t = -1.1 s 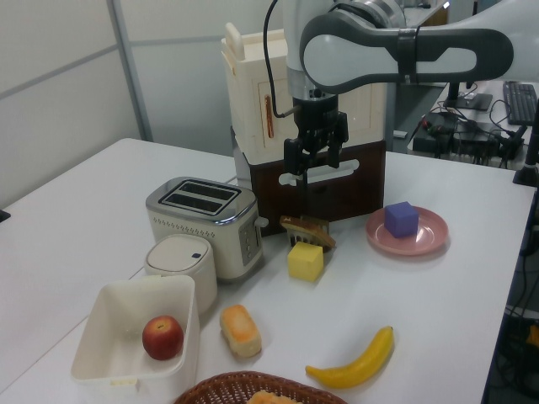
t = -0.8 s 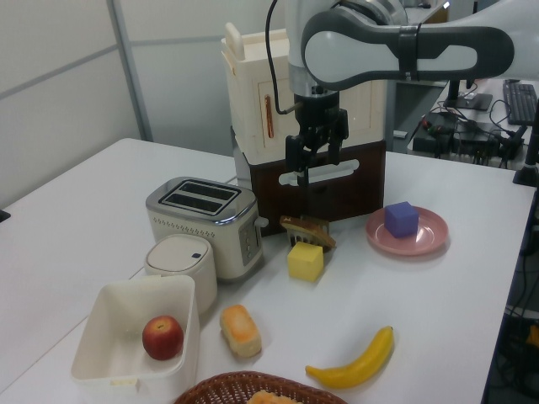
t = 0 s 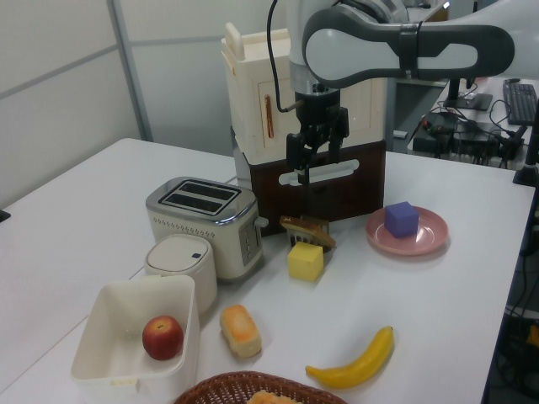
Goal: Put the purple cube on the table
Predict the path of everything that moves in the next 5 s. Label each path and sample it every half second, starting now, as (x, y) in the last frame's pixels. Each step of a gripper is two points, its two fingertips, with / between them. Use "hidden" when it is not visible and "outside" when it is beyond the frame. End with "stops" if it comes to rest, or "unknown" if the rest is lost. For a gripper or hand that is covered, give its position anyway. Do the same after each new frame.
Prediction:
purple cube: (401, 220) (401, 220) (401, 220) (401, 220) (401, 220) (401, 220) (401, 220) (401, 219) (406, 218) (398, 212) (374, 209)
gripper: (334, 162)/(305, 182) (379, 154)/(348, 170) (406, 165)/(373, 176) (413, 181)/(381, 192) (410, 197)/(380, 208) (410, 203)/(380, 215) (418, 202)/(388, 213) (421, 202)/(391, 214) (419, 208)/(395, 219) (415, 210)/(397, 218) (386, 190)/(368, 201)

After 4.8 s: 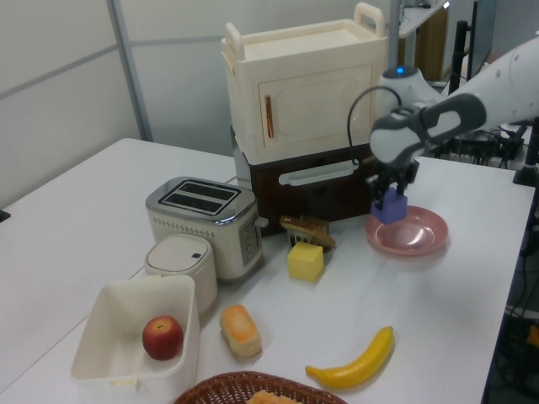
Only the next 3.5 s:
purple cube: (389, 205) (357, 214) (328, 227) (319, 257) (328, 282) (339, 290) stops
gripper: (398, 198)/(380, 207) (366, 195)/(348, 206) (335, 216)/(319, 229) (325, 242)/(310, 257) (327, 236)/(304, 259) (325, 201)/(299, 223) (325, 177)/(297, 197) (322, 171)/(293, 192)

